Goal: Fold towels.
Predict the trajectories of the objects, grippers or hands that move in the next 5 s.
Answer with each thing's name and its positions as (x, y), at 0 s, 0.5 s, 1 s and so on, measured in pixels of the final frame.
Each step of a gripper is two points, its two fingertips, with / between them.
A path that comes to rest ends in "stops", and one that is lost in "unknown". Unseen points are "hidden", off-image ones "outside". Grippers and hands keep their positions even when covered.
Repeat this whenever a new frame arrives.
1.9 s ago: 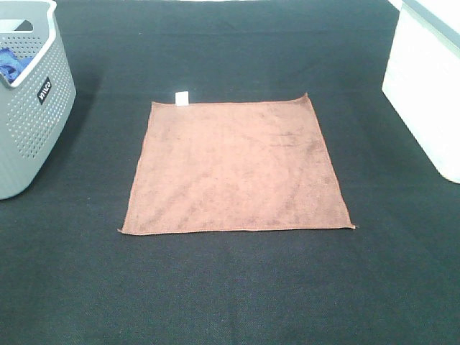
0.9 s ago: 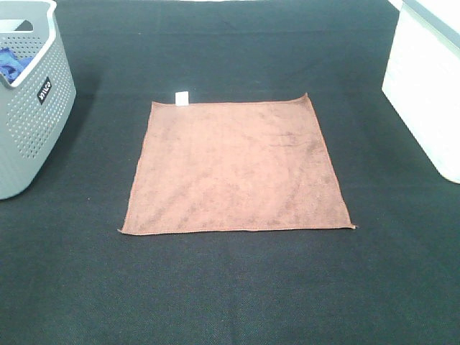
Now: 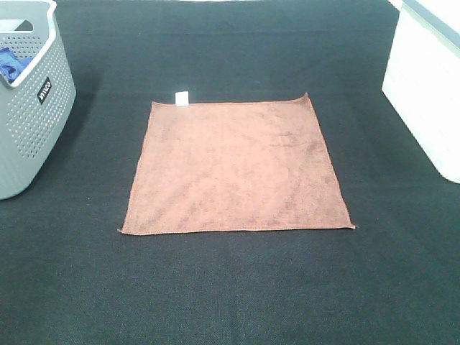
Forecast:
left gripper: outside outside outside outside outside outside (56, 161)/(19, 180) (86, 181)/(51, 197) (117, 201)/(83, 215) (134, 213)/(106, 225) (136, 218)/(118, 226)
right gripper: outside outside outside outside outside outside (394, 118)/(451, 141) (367, 145)/(417, 165) (339, 171)/(383, 189) (325, 189)/(358, 204) (324, 197)/(345, 207)

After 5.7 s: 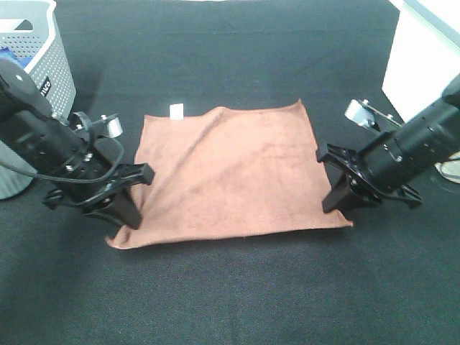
orange towel: (229, 177) (221, 197) (221, 166) (224, 151) (224, 147) (224, 152) (224, 152) (224, 152) (215, 150) (210, 146) (228, 146)
left gripper: (139, 224)/(135, 228) (120, 252)/(116, 256) (134, 177)/(130, 181) (150, 127)/(146, 131) (153, 120)/(143, 124) (161, 128)/(125, 133) (155, 150)/(117, 156) (159, 148)/(134, 152) (138, 142)/(134, 146) (149, 119)/(145, 122) (207, 106)/(201, 109)
right gripper: (323, 208)/(327, 211) (330, 228)/(333, 232) (313, 160)/(317, 163) (302, 120)/(305, 123) (302, 126)/(314, 131) (290, 130)/(332, 145) (292, 131)/(334, 145) stops

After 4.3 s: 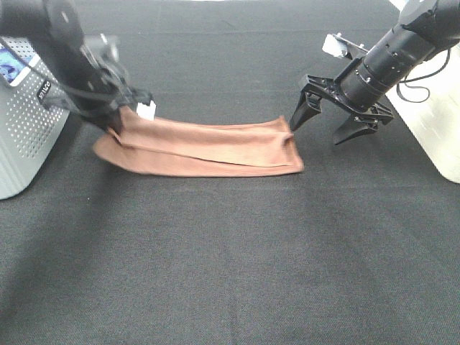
orange towel: (201, 147) (220, 146) (235, 146) (242, 147) stops
left gripper: (121, 128)/(118, 132) (181, 108)/(177, 111) (235, 110)/(227, 114) (274, 102)/(250, 115) (249, 82)/(216, 101) (215, 76)/(185, 93) (216, 82)/(184, 98) (205, 81)/(172, 93) (144, 54)/(101, 54) (73, 26)/(16, 18) outside
right gripper: (292, 130)/(335, 144) (292, 131)/(335, 144) (293, 130)/(336, 144) (290, 125)/(333, 141) (246, 107)/(286, 129) (217, 106)/(252, 129) (249, 127)/(283, 146) (286, 126)/(325, 142) (315, 81)/(363, 96) (375, 54)/(431, 66) outside

